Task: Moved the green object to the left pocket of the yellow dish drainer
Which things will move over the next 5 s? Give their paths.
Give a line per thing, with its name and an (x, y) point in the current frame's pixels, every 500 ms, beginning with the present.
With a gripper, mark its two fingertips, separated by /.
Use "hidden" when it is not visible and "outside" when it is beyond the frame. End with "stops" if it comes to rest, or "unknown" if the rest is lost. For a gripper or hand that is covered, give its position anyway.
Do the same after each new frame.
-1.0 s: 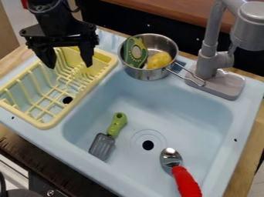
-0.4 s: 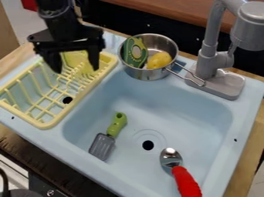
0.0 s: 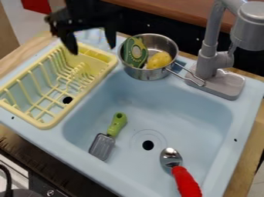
green avocado toy: (135, 54) (135, 54) (135, 54) (135, 54) (135, 54) (137, 53) (139, 53) (139, 56) (137, 50) (135, 43) (118, 40)
black robot gripper: (75, 54)/(113, 48) (102, 50)/(138, 43) (111, 49)/(144, 40) (115, 46)/(148, 38) (121, 48)/(153, 40) (125, 50)/(150, 43) (130, 54)/(148, 49) (130, 59)/(149, 53) (128, 55)/(147, 49) (126, 49)/(144, 43) (107, 46)/(127, 43)

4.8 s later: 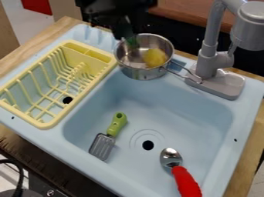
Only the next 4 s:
green avocado toy: (127, 32) (105, 50) (81, 57) (72, 48) (71, 37) (73, 36) (76, 41) stops
black robot gripper: (118, 39)/(137, 35) (91, 58)/(113, 55) (66, 65)/(86, 61) (59, 57)/(77, 52) (61, 45)/(77, 39) (62, 44)/(84, 35) (61, 47)/(90, 36) (61, 49)/(90, 38) (61, 51)/(91, 40)

